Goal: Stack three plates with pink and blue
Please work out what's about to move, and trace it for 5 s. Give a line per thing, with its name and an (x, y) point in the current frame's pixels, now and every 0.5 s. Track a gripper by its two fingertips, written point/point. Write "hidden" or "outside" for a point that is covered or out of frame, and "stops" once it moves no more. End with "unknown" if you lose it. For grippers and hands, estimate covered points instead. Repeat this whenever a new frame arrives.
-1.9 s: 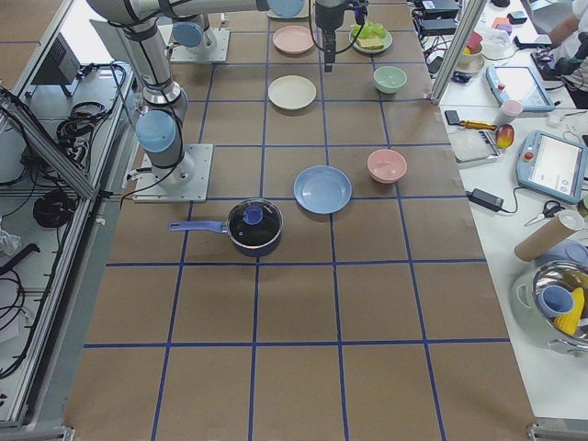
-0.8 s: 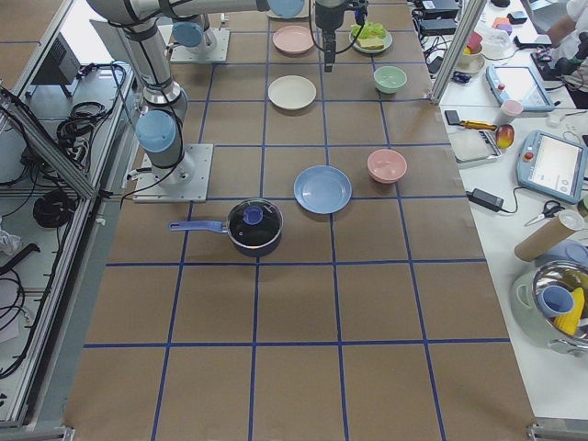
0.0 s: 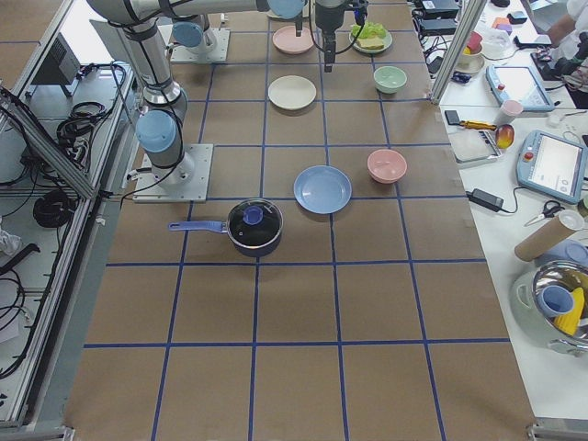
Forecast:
robot's left gripper: (300, 23)/(300, 35) (292, 33)/(293, 44) (291, 39)/(291, 46) (293, 41)/(292, 48) (294, 44)/(293, 51) (293, 47)/(292, 53) (293, 49)/(292, 54) (293, 50)/(292, 51) (296, 47)/(296, 47) (305, 43)/(305, 44) (306, 51)/(306, 52)

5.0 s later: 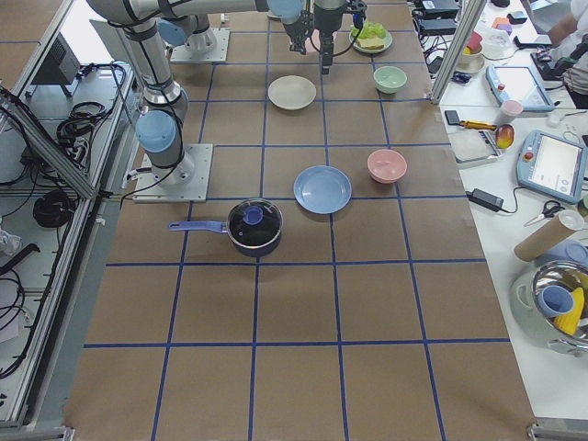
pink plate: hidden hidden (295, 61) (289, 66) (286, 74) (284, 80) hidden hidden (290, 87) stops
robot's left gripper: (306, 51)/(306, 52) (300, 62)/(300, 63) (291, 74)/(290, 74) (285, 78)/(285, 79) (281, 88)/(281, 88) (286, 93)/(286, 94) (289, 96)/(289, 97) (290, 97)/(290, 98) (290, 99)/(290, 100) stops
robot's right gripper: (324, 55)/(325, 73) (320, 56)/(321, 74) (321, 67)/(320, 86) (322, 71)/(321, 90) (327, 81)/(327, 101) (330, 107)/(335, 128) (334, 146)/(340, 169) (336, 175)/(343, 198) (328, 193)/(335, 215) (324, 203)/(328, 219) (324, 217)/(324, 219)

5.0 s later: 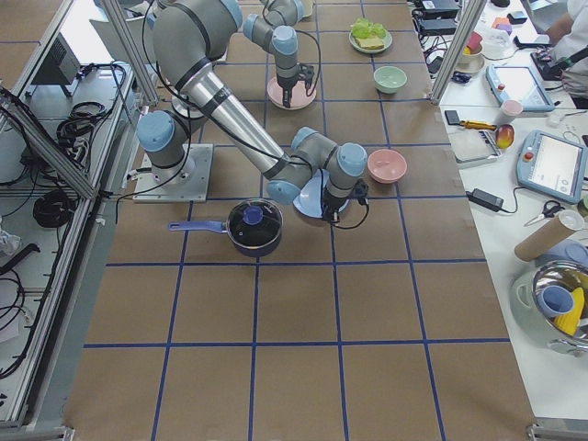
blue plate: (321, 193) (326, 171) (325, 145) (321, 117) (310, 96) (298, 89) (291, 87) stops
robot's left gripper: (291, 98)/(290, 104) (297, 81)/(295, 99) (301, 61)/(300, 79) (310, 37)/(309, 53) (319, 15)/(318, 29) (321, 4)/(320, 17) outside/(314, 6) outside outside outside outside
robot's right gripper: (324, 217)/(324, 219) (331, 199)/(331, 200) (336, 162)/(336, 164) (326, 137)/(327, 138) (310, 111)/(310, 112) (298, 98)/(298, 99) (292, 97)/(292, 98) (297, 91)/(299, 101) (317, 65)/(320, 81) (321, 48)/(323, 66) (311, 52)/(313, 70)

